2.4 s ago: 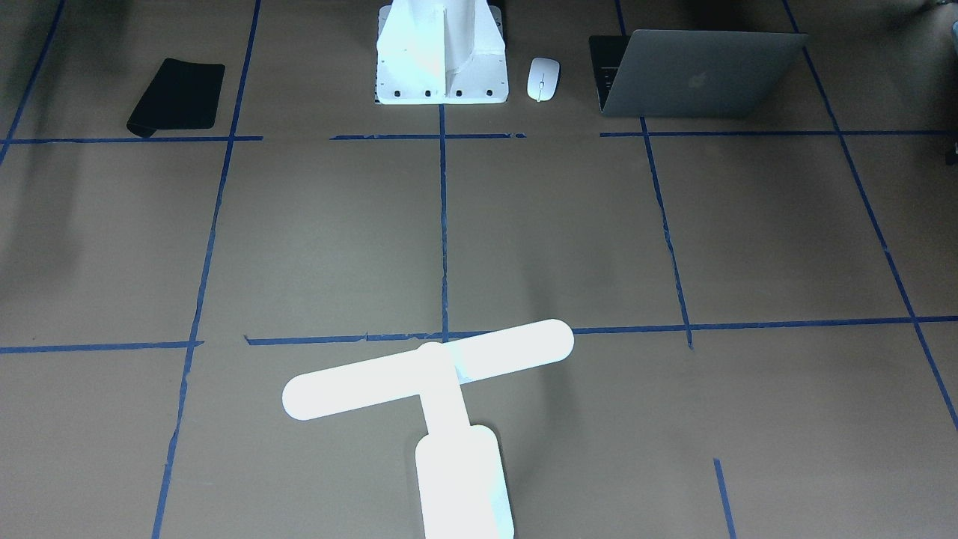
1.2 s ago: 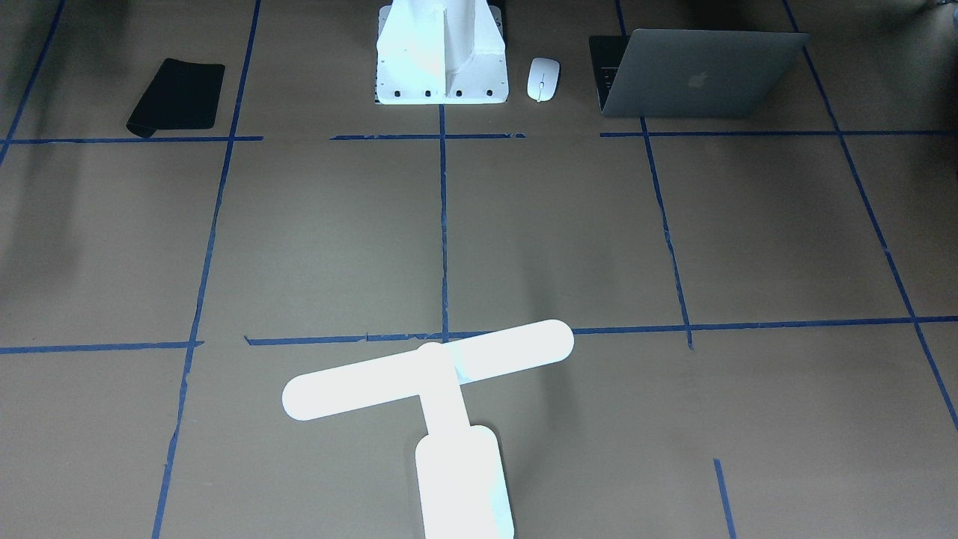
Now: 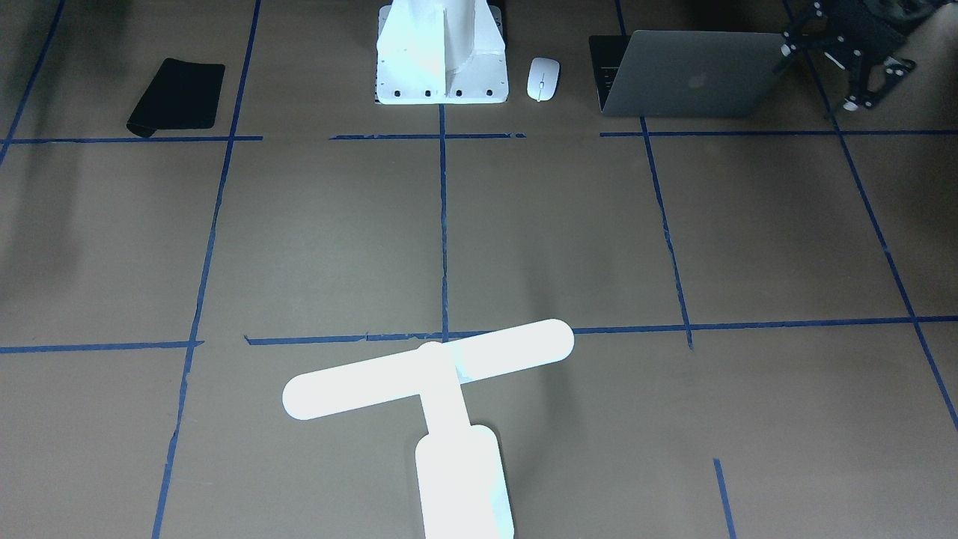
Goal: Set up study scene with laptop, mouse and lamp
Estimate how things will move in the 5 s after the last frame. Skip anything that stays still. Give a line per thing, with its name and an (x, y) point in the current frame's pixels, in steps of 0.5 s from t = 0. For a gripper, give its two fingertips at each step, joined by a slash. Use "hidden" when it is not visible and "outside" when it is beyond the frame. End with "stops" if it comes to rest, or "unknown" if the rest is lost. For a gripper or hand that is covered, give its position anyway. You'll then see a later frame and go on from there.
grey laptop: (690, 73) (690, 73) (690, 73) (690, 73) (690, 73) (690, 73) (687, 70) (682, 65) (677, 61) (688, 77) (695, 103)
robot's left gripper: (828, 117)/(781, 75) (775, 74)/(752, 25) (759, 63)/(748, 14) (747, 60)/(740, 11) (733, 57)/(727, 8) (724, 65)/(719, 18) (718, 70)/(712, 25) (707, 65)/(703, 35) (697, 53)/(697, 49) (705, 63)/(705, 60) (721, 82)/(721, 79)

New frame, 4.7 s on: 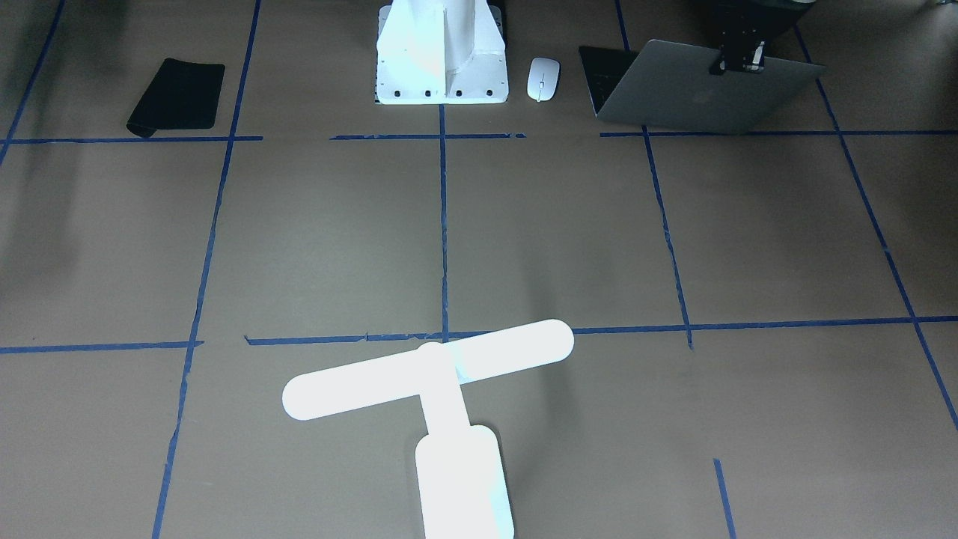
grey laptop: (695, 87) (695, 118) (677, 159) (629, 210) (567, 263) (533, 288) (521, 293) stops
robot's left gripper: (715, 72)/(715, 69) (717, 95)/(717, 92) (690, 140)/(690, 137) (640, 187)/(639, 184) (570, 247)/(569, 243) (522, 289)/(522, 285) (516, 294)/(515, 291) (512, 300)/(507, 284) (532, 297)/(514, 246) (637, 249)/(606, 198) (774, 236)/(725, 194)

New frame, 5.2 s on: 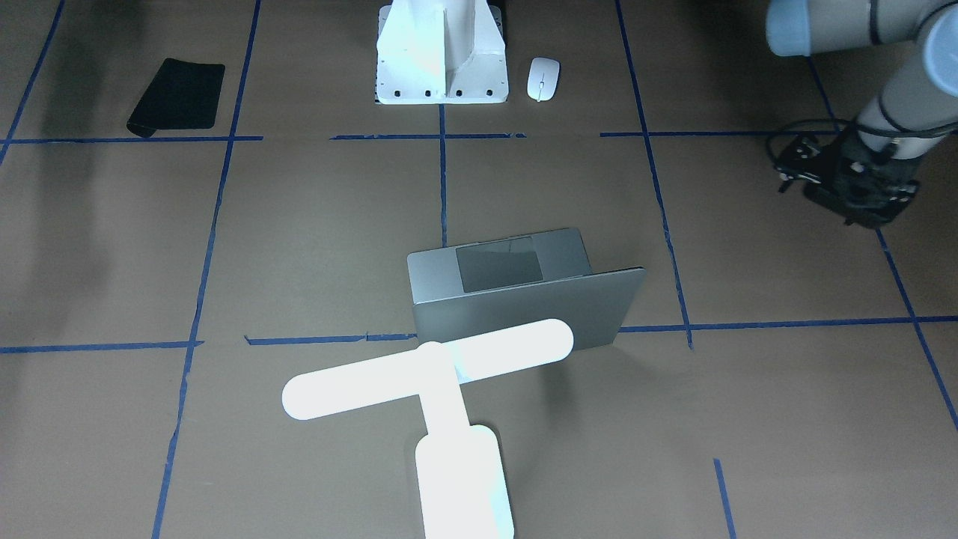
black mouse pad: (180, 96) (180, 96) (180, 96) (180, 96) (180, 96) (180, 96) (180, 96) (182, 97) (189, 113) (200, 143) (232, 193)
robot's left gripper: (842, 220)/(783, 189) (893, 202)/(831, 185) (906, 198)/(846, 186) (895, 197)/(840, 185) (887, 191)/(833, 179) stops
robot's right gripper: outside (20, 186)/outside (82, 147)/(37, 152) (116, 102)/(73, 105) (141, 104)/(98, 104) (160, 110)/(120, 108) (159, 111)/(128, 109) (151, 113)/(137, 112) (151, 117)/(150, 117) (165, 145)/(164, 145) (184, 186)/(183, 186)

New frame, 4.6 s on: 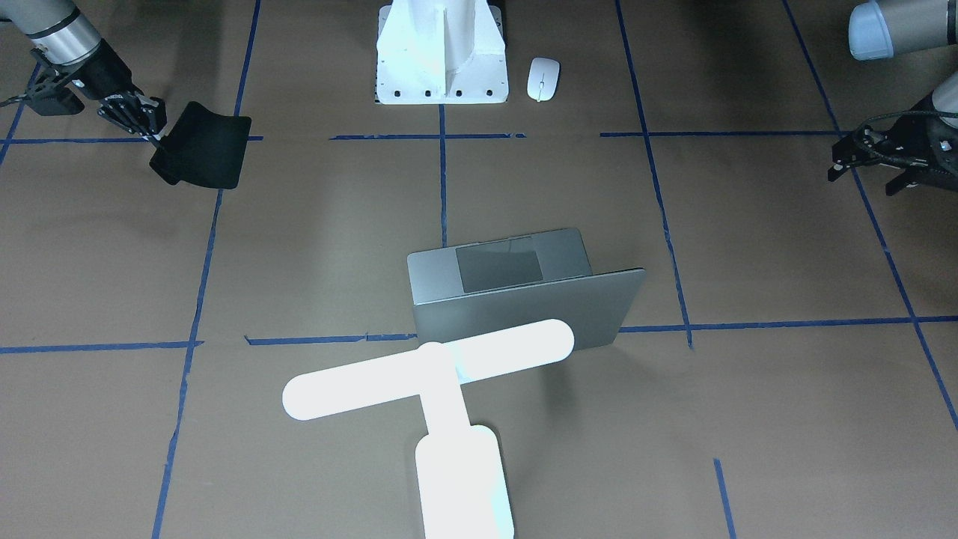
black mouse pad: (202, 147) (237, 201) (275, 249) (313, 294) (341, 327) stops
robot's left gripper: (886, 190)/(832, 176) (884, 188)/(830, 175) (883, 187)/(829, 175) (882, 187)/(828, 175) (881, 188)/(827, 175) (870, 186)/(815, 171) (789, 170)/(737, 157) (692, 136)/(643, 122) (623, 101)/(578, 89) (588, 73)/(546, 62) (569, 70)/(528, 60)
robot's right gripper: (166, 150)/(165, 150) (190, 195)/(189, 195) (252, 275)/(251, 275) (304, 336)/(304, 336) (301, 343)/(294, 342) (273, 325)/(227, 322) (157, 266)/(86, 273) outside outside outside outside

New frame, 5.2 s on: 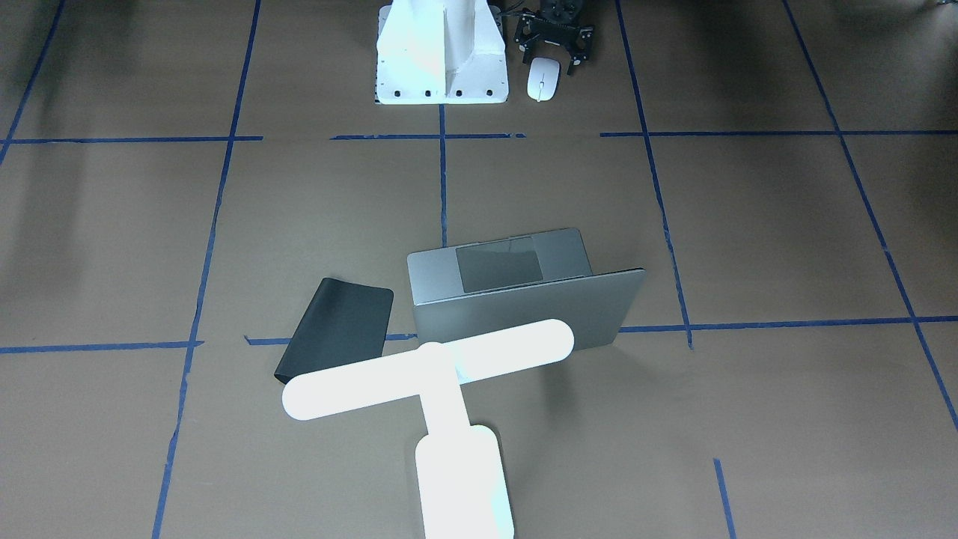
white computer mouse: (543, 79) (543, 79) (540, 78) (537, 79) (536, 80) (535, 82) (523, 95) (503, 117) (450, 164) (369, 231) (352, 265)
robot's left gripper: (566, 71)/(526, 61) (560, 71)/(520, 60) (555, 70)/(518, 60) (553, 71)/(519, 62) (553, 73)/(520, 64) (549, 75)/(522, 68) (547, 82)/(518, 74) (531, 103)/(499, 94) (470, 158)/(436, 150) (390, 222)/(354, 216) (347, 271)/(310, 267)

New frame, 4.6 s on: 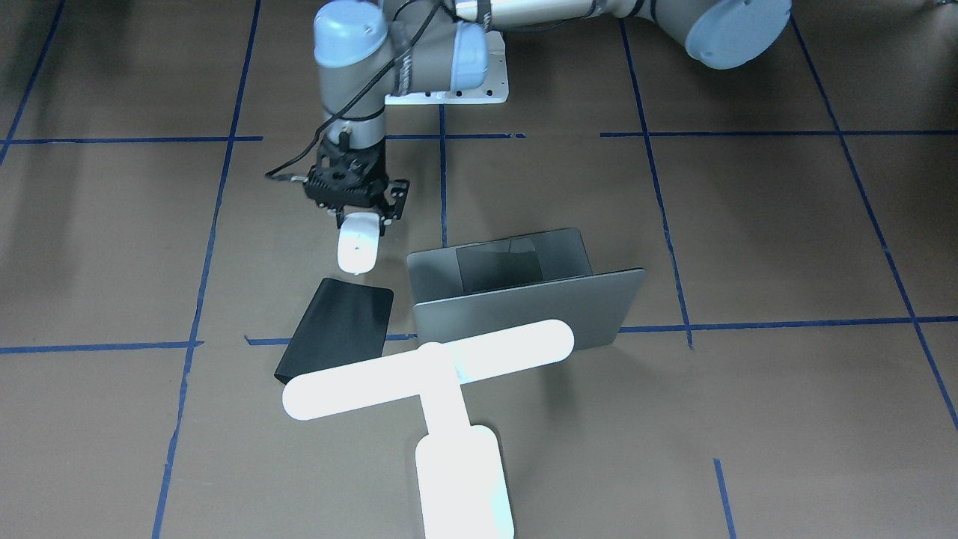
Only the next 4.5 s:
white computer mouse: (358, 241) (351, 269) (343, 296) (340, 316) stops
robot's left gripper: (381, 231)/(344, 225) (347, 277)/(309, 273) (358, 303)/(322, 301) (355, 296)/(315, 293) (344, 278)/(289, 273) (377, 266)/(321, 259) (491, 234)/(436, 221) (635, 232)/(580, 209) (803, 238)/(745, 209) outside/(899, 183)

